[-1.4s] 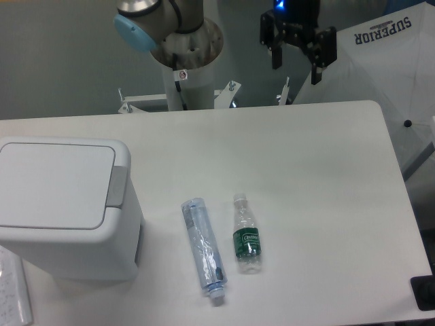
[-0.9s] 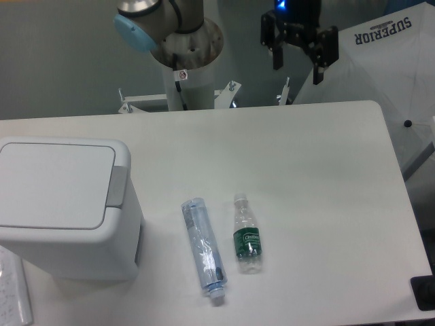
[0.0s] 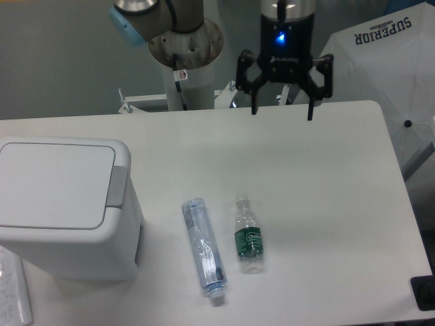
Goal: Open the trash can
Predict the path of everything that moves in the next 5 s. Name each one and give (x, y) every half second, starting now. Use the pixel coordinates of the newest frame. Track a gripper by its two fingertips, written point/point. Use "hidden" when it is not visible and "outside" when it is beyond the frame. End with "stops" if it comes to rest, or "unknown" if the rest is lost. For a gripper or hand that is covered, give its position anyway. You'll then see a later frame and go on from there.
white trash can lid: (54, 185) (54, 185) (54, 185) (54, 185) (54, 185) (54, 185) (54, 185) (54, 185) (54, 185) (52, 184) (32, 176)
gripper: (312, 118)/(260, 113) (270, 139)/(217, 138) (222, 172)/(170, 177) (202, 180)/(150, 188) (202, 184)/(150, 192) (187, 186)/(134, 193) (180, 192)/(128, 199) (178, 191)/(126, 197) stops

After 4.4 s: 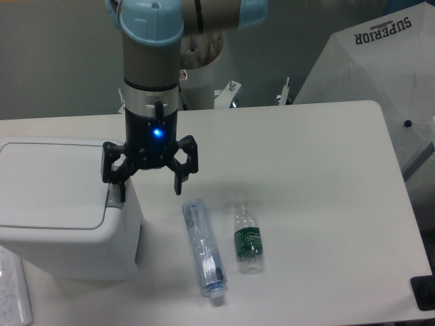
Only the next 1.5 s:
white trash can lid: (54, 185) (34, 177) (14, 170) (4, 164)

